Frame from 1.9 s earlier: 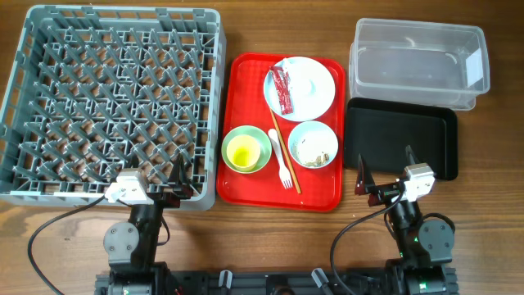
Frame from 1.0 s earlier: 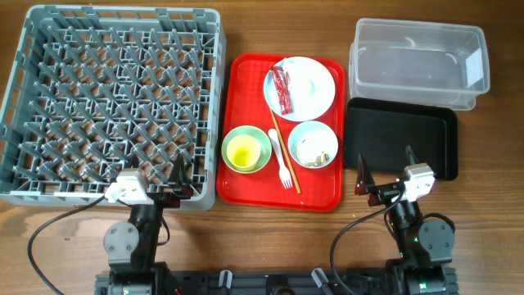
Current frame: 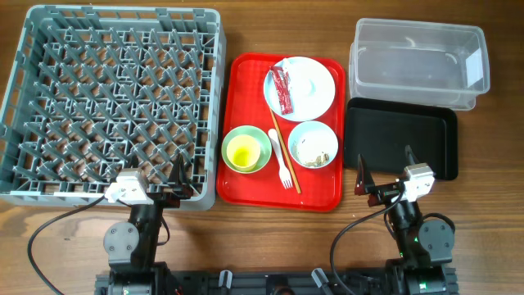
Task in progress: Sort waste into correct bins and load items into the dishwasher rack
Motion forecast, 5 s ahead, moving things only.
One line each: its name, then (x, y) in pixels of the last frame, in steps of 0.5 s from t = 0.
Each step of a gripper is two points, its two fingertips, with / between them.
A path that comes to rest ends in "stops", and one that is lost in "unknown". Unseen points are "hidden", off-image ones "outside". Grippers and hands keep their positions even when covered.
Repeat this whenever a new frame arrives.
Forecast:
crumpled white napkin: (298, 78) (298, 78) (298, 78) (298, 78) (298, 78) (311, 59) (341, 42) (387, 78) stops
red wrapper: (282, 89) (282, 89) (282, 89) (282, 89) (282, 89) (284, 91) (287, 93) (287, 93) (289, 91) (312, 80) (377, 63)
robot's left gripper: (138, 157)/(179, 155) (133, 158)/(175, 153) (132, 157)/(175, 148) stops
robot's right gripper: (361, 154)/(405, 147) (358, 134)/(400, 128) (340, 95)/(378, 91) (304, 44)/(342, 34) (294, 83)/(317, 78) (303, 87)/(306, 86) (376, 40)/(384, 42) (287, 69)/(318, 61) (286, 106)/(302, 103) (322, 75)/(323, 75) (362, 44)/(399, 56)

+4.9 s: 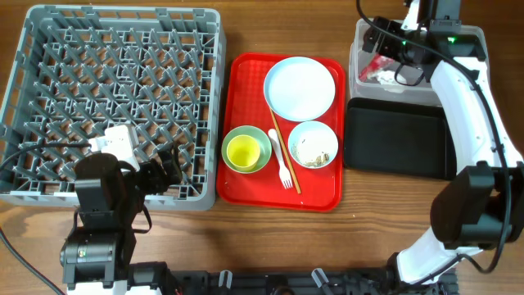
light blue bowl: (313, 144) (313, 144) (313, 144) (313, 144) (329, 141) (357, 136) (380, 122) (379, 118) (375, 115) (350, 93) (323, 77)
rice and food scraps: (314, 150) (314, 150) (314, 150) (314, 150) (332, 148) (364, 146) (387, 145) stops
robot's right gripper: (365, 36)/(401, 48) (305, 112)/(343, 110) (280, 149)/(304, 148) (288, 147)/(294, 147) (300, 126)/(300, 126) (353, 117)/(353, 118) (388, 108)/(388, 108) (392, 99)/(392, 99) (393, 97)/(393, 97) (376, 94)/(376, 94) (303, 68)/(303, 68)

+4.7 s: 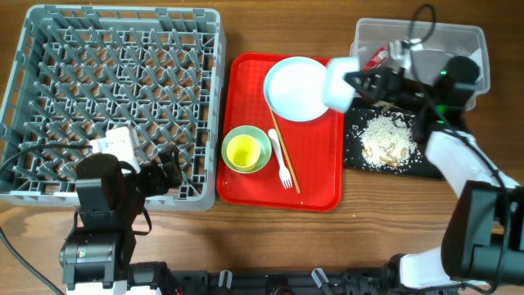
light blue bowl: (341, 84) (311, 73) (297, 90) (295, 98) (298, 99) (298, 99) (297, 101) stops
yellow cup: (243, 152) (243, 152) (243, 152) (243, 152) (243, 152) (251, 143) (246, 134) (242, 126) (240, 123) (232, 123) (204, 129)
robot's left gripper: (132, 157)/(175, 149) (132, 157)/(175, 149) (133, 159)/(175, 150) (133, 159)/(175, 150) (133, 159)/(175, 150) (133, 160)/(175, 151) (182, 120)/(213, 127) (223, 116)/(230, 142) (233, 120)/(238, 145) (234, 124)/(237, 142) (176, 129)/(189, 127)
robot's right gripper: (344, 77)/(344, 77) (296, 59)/(296, 59) (280, 102)/(281, 102) (266, 113)/(278, 110) (253, 146)/(266, 141) (262, 141)/(262, 141) (254, 107)/(254, 107) (248, 118)/(248, 118) (245, 125)/(245, 125) (245, 124)/(247, 124) (290, 113)/(303, 115)

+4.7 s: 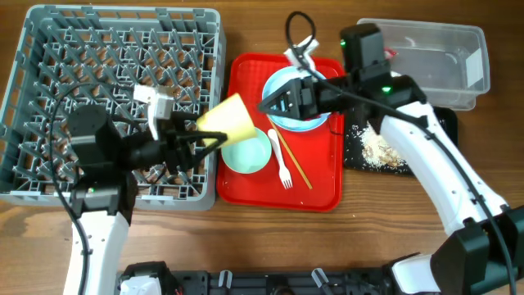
yellow cup: (227, 122) (190, 134) (152, 145) (129, 153) stops
green bowl: (246, 149) (246, 149) (246, 149) (246, 149) (246, 149) (246, 149) hidden hidden (161, 66) (147, 81) (138, 84)
robot's left gripper: (217, 122)/(222, 135) (134, 137)/(150, 128) (113, 159)/(131, 147) (114, 159)/(146, 135) (190, 125)/(231, 126) (265, 162)/(283, 169) (270, 142)/(270, 142) (186, 56)/(186, 56) (158, 55)/(158, 55) (133, 73)/(136, 64) (100, 74)/(111, 59)
robot's right gripper: (261, 106)/(267, 108) (329, 120)/(345, 123) (350, 117)/(368, 119) (345, 117)/(373, 120) (361, 113)/(403, 124) (372, 113)/(414, 125) (372, 114)/(414, 127) (372, 114)/(414, 127) (372, 117)/(414, 130) stops

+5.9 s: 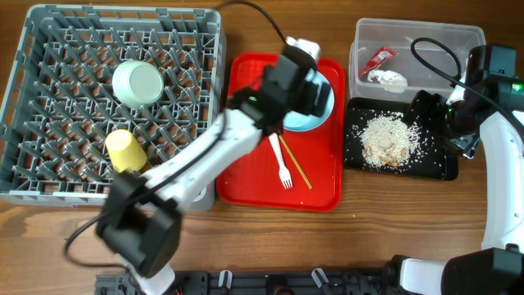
light blue bowl: (295, 103) (288, 107) (280, 91) (219, 55) (189, 44) (171, 57) (166, 57) stops
white plastic fork: (280, 159) (278, 160) (277, 161) (277, 161) (277, 161) (277, 161) (277, 161) (277, 161) (277, 161) (272, 163) (268, 163)
robot's left gripper: (288, 76)/(327, 90) (302, 119)/(313, 124) (308, 106)/(308, 106) (212, 34)/(212, 34) (193, 38)/(193, 38) (151, 45)/(157, 31) (133, 32)/(143, 15) (231, 119)/(270, 115) (256, 164)/(293, 156) (264, 168)/(273, 166) (269, 167)/(270, 166)

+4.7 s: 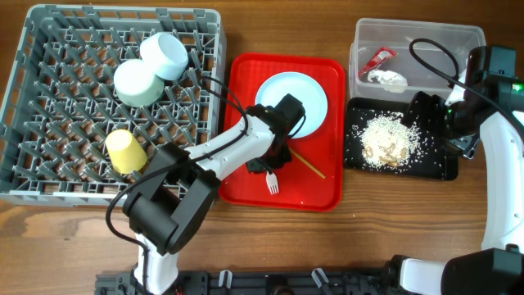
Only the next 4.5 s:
white plastic fork: (268, 164) (257, 153) (201, 105) (203, 115) (204, 123) (204, 123) (204, 123) hidden (204, 123) hidden
wooden chopstick: (288, 147) (288, 147) (288, 147) (288, 147) (288, 148) (286, 150) (278, 159) (250, 128) (209, 112) (199, 123)
robot's left gripper: (267, 167)/(272, 166) (265, 166)/(265, 166) (202, 105)/(202, 105) (188, 103)/(212, 108) (285, 141)/(309, 139) (271, 154)/(294, 150) (276, 158)/(278, 158) (266, 146)/(266, 146) (201, 101)/(201, 101) (214, 87)/(237, 90)

